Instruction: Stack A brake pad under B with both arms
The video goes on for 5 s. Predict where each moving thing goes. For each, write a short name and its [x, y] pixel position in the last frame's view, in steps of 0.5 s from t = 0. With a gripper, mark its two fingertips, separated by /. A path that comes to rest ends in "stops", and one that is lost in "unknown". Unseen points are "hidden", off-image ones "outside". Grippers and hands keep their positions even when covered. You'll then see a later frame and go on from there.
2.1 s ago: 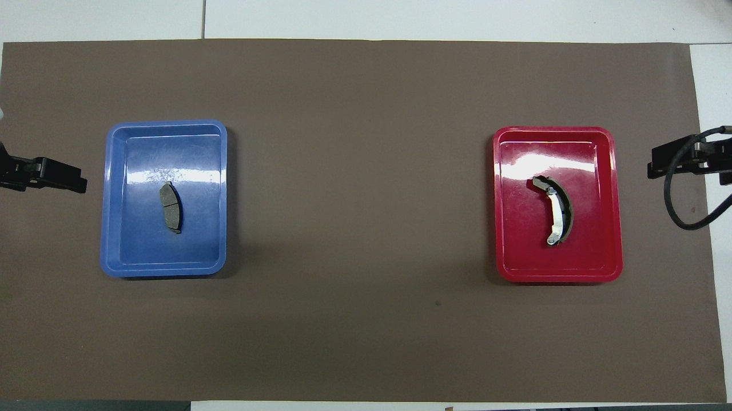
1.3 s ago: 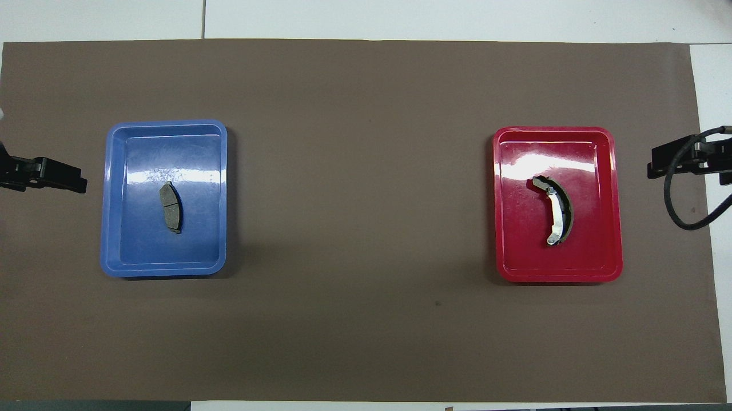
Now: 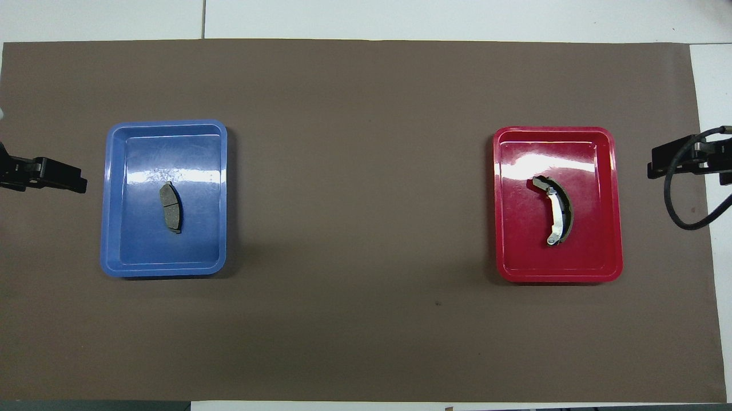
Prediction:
small grey brake pad: [170, 208] [170, 208] [170, 208] [170, 208] [170, 208] [170, 208] [174, 198] [221, 195] [298, 205] [316, 202] [316, 202]
robot's left gripper: [75, 183]/[18, 183] [76, 184]/[18, 183] [77, 170]/[20, 170] [124, 175]/[76, 174] [168, 191]/[127, 196] [177, 200]/[147, 204] [166, 190]/[150, 193] [228, 185]/[211, 186] [313, 202]/[298, 202] [330, 193]/[298, 195] [286, 182]/[245, 186]
robot's right gripper: [723, 176]/[655, 170] [723, 176]/[655, 170] [723, 176]/[655, 170] [724, 176]/[655, 170] [724, 176]/[655, 170] [724, 176]/[655, 170] [724, 176]/[655, 171] [699, 174]/[636, 168] [619, 194]/[572, 193] [586, 204]/[545, 207] [577, 207]/[539, 212]

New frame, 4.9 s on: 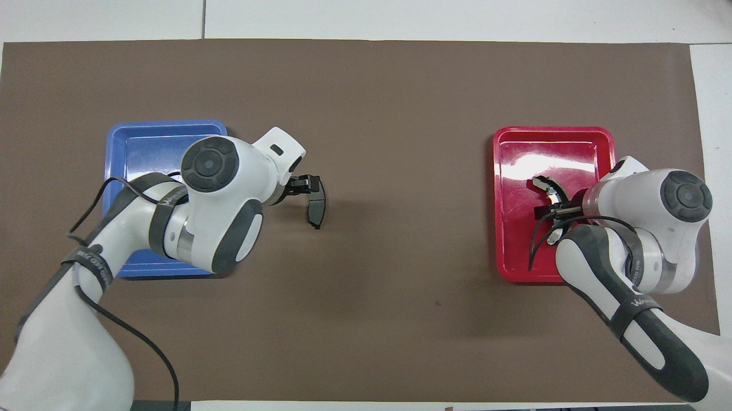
curved metal brake shoe: [555, 210] [555, 210] [550, 205] [521, 191] [434, 190] [375, 188] hidden hidden hidden hidden hidden
robot's left gripper: [304, 183]/[263, 188] [206, 175]/[162, 178] [133, 180]/[85, 184] [69, 175]/[10, 177] stops
robot's right gripper: [579, 208]/[539, 212] [572, 210]/[541, 215] [565, 209]/[547, 212] [540, 189]/[520, 191] [449, 194]/[429, 195] [376, 197]/[357, 196] [343, 212]/[325, 213] [337, 213]/[318, 213] [332, 211]/[314, 211] stops

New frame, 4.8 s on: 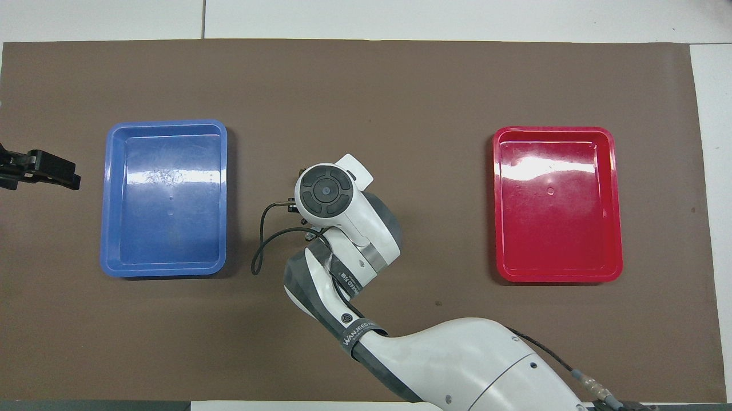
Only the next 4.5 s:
robot's right gripper: [333, 207]/[315, 207] [333, 206]/[315, 206] [344, 205]/[305, 204] [432, 148]/[386, 142] [576, 131]/[522, 123] [694, 163]/[629, 155] [713, 187]/[645, 179] [726, 188]/[659, 176] [728, 186]/[660, 175] [729, 182]/[660, 177]

